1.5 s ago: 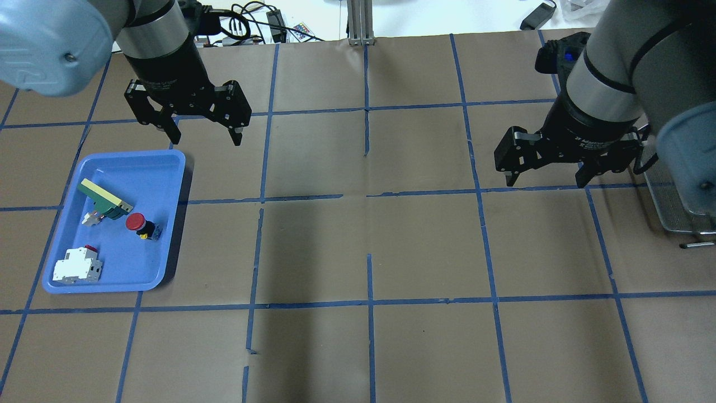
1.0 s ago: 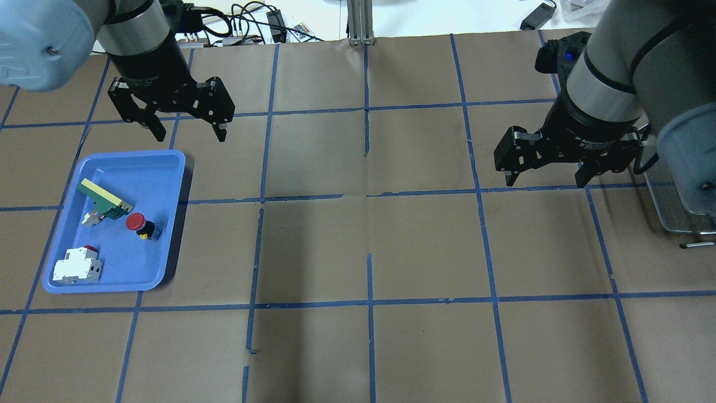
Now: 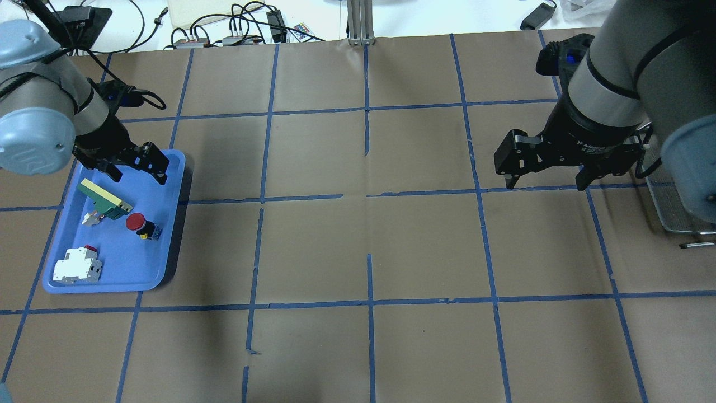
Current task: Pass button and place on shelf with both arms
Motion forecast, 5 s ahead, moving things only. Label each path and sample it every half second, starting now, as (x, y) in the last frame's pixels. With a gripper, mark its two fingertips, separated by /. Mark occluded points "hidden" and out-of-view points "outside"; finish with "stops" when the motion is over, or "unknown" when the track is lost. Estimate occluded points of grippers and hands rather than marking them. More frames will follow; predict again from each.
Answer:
red push button: (142, 226) (142, 226) (142, 226) (142, 226) (139, 212) (162, 190) (231, 156) (292, 128) (358, 118) (415, 117) (443, 131)
robot's left gripper: (121, 178)/(163, 180) (124, 204)/(162, 208) (120, 222)/(157, 224) (127, 223)/(153, 224) (130, 210)/(147, 211) (154, 187)/(170, 186) (222, 157)/(236, 149) (282, 132)/(295, 119) (347, 119)/(360, 103) (404, 125)/(419, 107) (431, 137)/(447, 119)
robot's right gripper: (512, 182)/(578, 184) (512, 183)/(577, 184) (513, 183)/(578, 184) (512, 183)/(578, 185) (512, 183)/(577, 184) (506, 183)/(569, 182) (503, 174)/(556, 165) (514, 173)/(544, 141) (489, 173)/(507, 134) (485, 150)/(497, 107) (504, 147)/(510, 98)

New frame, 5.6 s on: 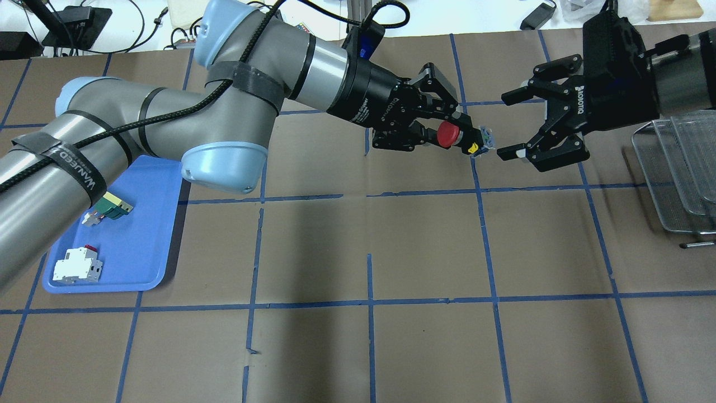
red push button: (464, 137) (479, 136) (484, 132) (487, 129) (490, 132) (494, 135) (510, 133) (563, 120) (617, 106) (681, 114) (712, 122)
robot's left gripper: (451, 143)/(469, 126) (466, 141)/(486, 125) (470, 138)/(490, 122) (472, 134)/(493, 117) (474, 134)/(495, 117) (468, 135)/(498, 109) (420, 102)/(467, 57) (311, 116)/(362, 86) (231, 128)/(285, 111) (213, 137)/(268, 124) (204, 141)/(262, 128)
robot's right gripper: (499, 152)/(504, 101) (496, 158)/(500, 107) (495, 165)/(499, 113) (495, 166)/(498, 114) (489, 154)/(491, 130) (492, 155)/(493, 132) (509, 155)/(511, 132) (575, 135)/(580, 117) (624, 123)/(639, 113) (690, 130)/(712, 125) outside

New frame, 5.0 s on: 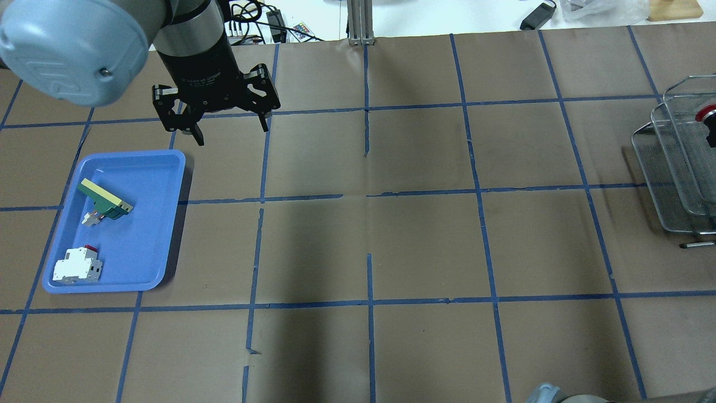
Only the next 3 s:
red push button: (712, 122) (714, 135) (714, 143) (714, 143) (714, 143) (714, 143) hidden
robot's left gripper: (204, 141)/(262, 128) (195, 147)/(256, 134) (191, 152)/(252, 138) (188, 150)/(250, 137) (186, 150)/(248, 136) (180, 150)/(242, 135) (161, 138)/(224, 127)
robot's right gripper: outside outside outside (701, 145)/outside (589, 151)/(654, 157) (521, 161)/(587, 163) (495, 171)/(562, 170)

